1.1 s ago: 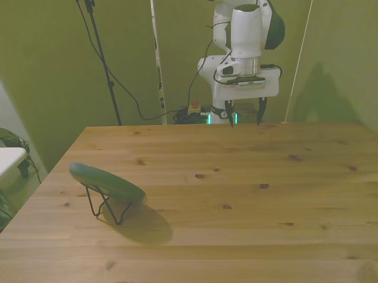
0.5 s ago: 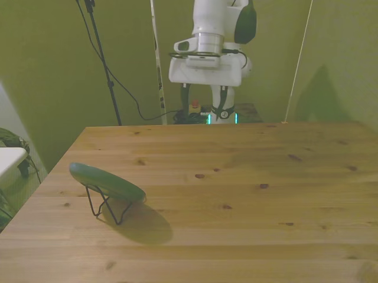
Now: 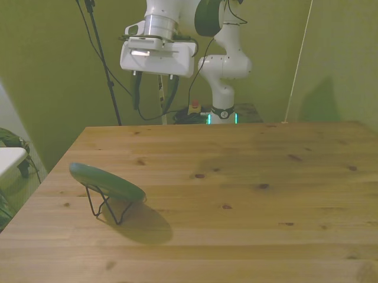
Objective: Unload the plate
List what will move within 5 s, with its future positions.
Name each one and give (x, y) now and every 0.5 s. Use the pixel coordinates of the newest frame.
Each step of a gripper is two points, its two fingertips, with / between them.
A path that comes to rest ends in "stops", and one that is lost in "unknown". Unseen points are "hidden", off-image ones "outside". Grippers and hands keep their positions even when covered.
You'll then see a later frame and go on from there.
green plate: (108, 183) (108, 183) (108, 183) (108, 183) (108, 183) (107, 183) (106, 183) (104, 184) (88, 182) (76, 159) (120, 162)
black wire plate stand: (108, 205) (108, 205) (108, 205) (108, 205) (108, 205) (108, 205) (107, 205) (105, 206) (96, 207) (90, 208) (90, 208)
gripper: (138, 107)/(164, 112) (132, 119)/(159, 124) (104, 137)/(129, 143) (103, 150)/(125, 157) (90, 160)/(107, 170) (87, 172)/(102, 184) (85, 172)/(100, 183) (89, 175)/(99, 182) (91, 177)/(94, 179) (85, 159)/(85, 159) (142, 115)/(142, 115)

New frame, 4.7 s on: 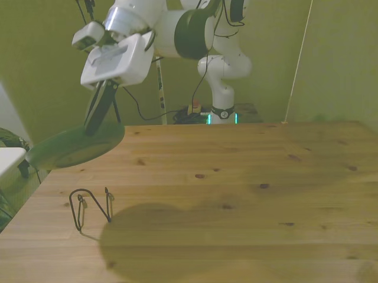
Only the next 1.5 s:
green plate: (75, 146) (150, 173) (178, 199) (172, 211)
gripper: (88, 133)/(88, 133) (192, 141)/(192, 141) (208, 206)/(208, 206) (208, 215)/(208, 215)

